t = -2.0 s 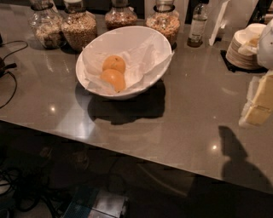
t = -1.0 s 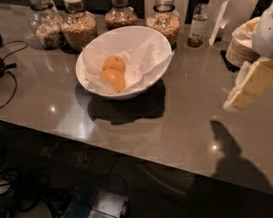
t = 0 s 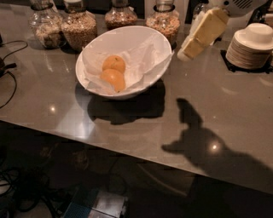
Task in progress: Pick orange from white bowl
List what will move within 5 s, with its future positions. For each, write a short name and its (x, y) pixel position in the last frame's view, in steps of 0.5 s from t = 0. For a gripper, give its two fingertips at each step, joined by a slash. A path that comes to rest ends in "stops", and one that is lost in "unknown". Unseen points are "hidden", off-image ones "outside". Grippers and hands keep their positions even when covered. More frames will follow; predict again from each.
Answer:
robot gripper with yellow fingers: (181, 57)/(203, 1) (167, 54)/(193, 2) (133, 41)/(163, 0) (111, 23)/(142, 0) (106, 28)/(137, 0) (99, 35)/(127, 4) (93, 43)/(116, 9) (87, 34)/(106, 6) (87, 17)/(107, 0) (95, 6)/(117, 0) (92, 5)/(118, 0)

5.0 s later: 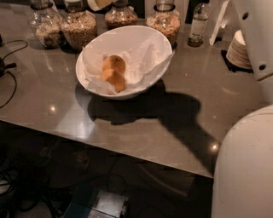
robot gripper with yellow fingers: (92, 5)/(118, 0) (89, 16)/(120, 4) (89, 33)/(126, 15) (86, 34)/(125, 17) (86, 39)/(126, 22) (86, 45)/(128, 30) (87, 53)/(132, 39) (85, 58)/(130, 47) (84, 65)/(133, 56) (84, 70)/(136, 62) (85, 70)/(137, 63)

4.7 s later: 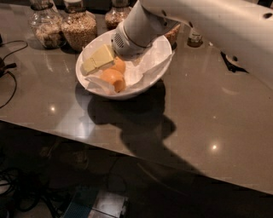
orange: (113, 81) (113, 81) (113, 81) (113, 81) (113, 81) (113, 81) (116, 81) (118, 80) (119, 80) (118, 72) (120, 68)
robot gripper with yellow fingers: (84, 71)/(136, 63) (86, 69)/(137, 63) (89, 70)/(138, 67) (92, 72)/(139, 72) (94, 75)/(140, 77) (96, 76)/(137, 79) (100, 79)/(135, 80) (104, 80)/(134, 79) (105, 80)/(135, 77) (103, 74)/(133, 70) (105, 69)/(134, 66)

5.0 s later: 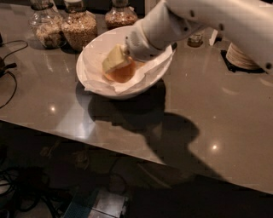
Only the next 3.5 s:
orange: (120, 68) (133, 64) (138, 63) (141, 52) (144, 42) (152, 43) (160, 51) (165, 59)
robot gripper with yellow fingers: (105, 69)/(134, 66) (118, 66)/(146, 63) (123, 65)/(150, 62) (126, 53)/(153, 52) (131, 43)/(155, 43) (141, 45)/(162, 44) (149, 55)/(168, 51) (154, 64)/(172, 57)

